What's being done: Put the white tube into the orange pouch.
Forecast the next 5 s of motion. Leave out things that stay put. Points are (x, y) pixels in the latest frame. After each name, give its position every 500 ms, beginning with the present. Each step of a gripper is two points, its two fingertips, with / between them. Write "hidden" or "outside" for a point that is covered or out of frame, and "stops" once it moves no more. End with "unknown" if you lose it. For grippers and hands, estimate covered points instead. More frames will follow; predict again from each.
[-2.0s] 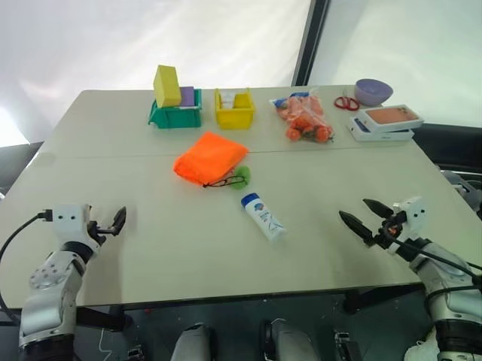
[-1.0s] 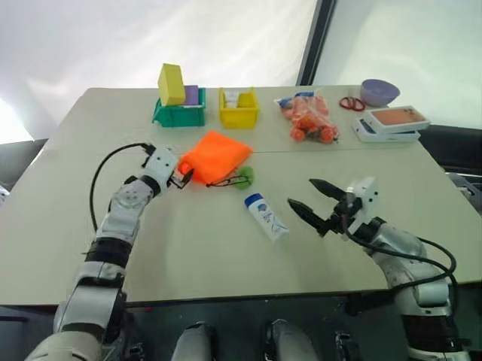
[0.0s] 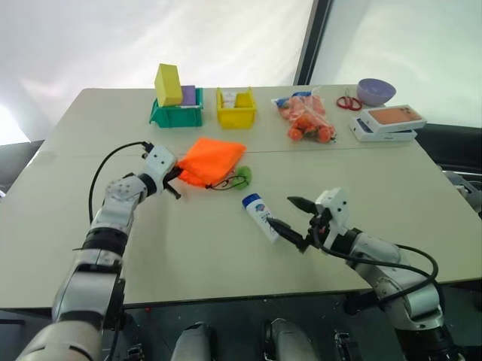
orange drawstring pouch: (210, 162) (181, 192) (181, 192) (182, 193) (181, 192) (181, 192) (181, 192) (178, 196) (170, 199) (164, 204) (164, 204)
white tube with blue cap: (264, 217) (264, 217) (261, 216) (236, 220) (210, 226) (209, 222) (201, 206) (184, 205) (175, 206) (169, 210) (168, 210)
green drawstring charm: (241, 177) (243, 187) (241, 188) (241, 188) (241, 188) (241, 188) (240, 187) (239, 188) (229, 191) (208, 203) (208, 202)
left gripper: (183, 168)/(179, 166) (175, 221)/(172, 219) (181, 213)/(179, 211) (185, 210)/(182, 209) (186, 208)/(184, 207) (189, 208)/(187, 206) (193, 214)/(191, 212) (191, 222)/(189, 220) (184, 229)/(181, 227) (159, 229)/(157, 226) (157, 231)/(155, 229)
right gripper: (266, 218)/(287, 198) (258, 235)/(279, 217) (260, 229)/(277, 218) (239, 236)/(255, 221) (215, 242)/(229, 223) (212, 236)/(226, 220) (200, 218)/(206, 197) (188, 216)/(195, 199) (177, 216)/(188, 199) (188, 229)/(204, 199) (191, 228)/(206, 200)

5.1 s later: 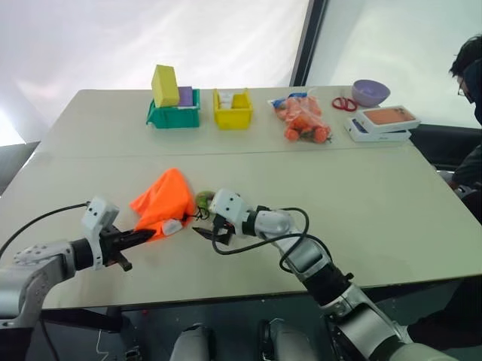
orange drawstring pouch: (164, 205) (163, 204) (163, 204) (162, 207) (163, 208) (168, 207) (174, 206) stops
green drawstring charm: (209, 202) (208, 202) (210, 202) (209, 202) (209, 202) (230, 199) (253, 191) (259, 185) (255, 183) (252, 181) (252, 178)
left gripper: (157, 232)/(154, 229) (161, 229)/(159, 227) (160, 233)/(158, 231) (155, 239)/(150, 235) (161, 229)/(145, 219) (171, 217)/(158, 206) (187, 209)/(176, 193) (196, 204)/(185, 180) (208, 218)/(199, 192) (216, 227)/(211, 203) (212, 219)/(209, 210)
right gripper: (192, 227)/(206, 200) (185, 228)/(188, 224) (175, 219)/(180, 213) (201, 225)/(209, 208) (208, 219)/(213, 205) (233, 208)/(236, 204) (256, 200)/(259, 197) (262, 196)/(265, 192) (259, 193)/(262, 190) (256, 191)/(259, 187) (255, 189)/(258, 185)

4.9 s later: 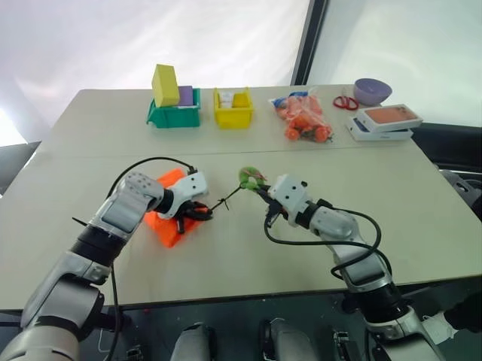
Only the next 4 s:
green drawstring charm: (252, 178) (252, 179) (253, 179) (254, 180) (254, 181) (255, 181) (255, 181) (255, 182) (271, 181)
left gripper: (212, 217)/(210, 211) (212, 223)/(206, 209) (216, 229)/(212, 212) (214, 220)/(212, 214) (214, 229)/(210, 213) (217, 232)/(211, 212) (219, 227)/(213, 214) (213, 222)/(210, 216) (199, 230)/(198, 225)
right gripper: (255, 189)/(258, 185) (256, 190)/(259, 186) (257, 190)/(260, 185) (258, 190)/(261, 187) (258, 191)/(261, 187) (258, 191)/(261, 187) (258, 191)/(261, 187) (258, 191)/(261, 187) (275, 188)/(278, 184)

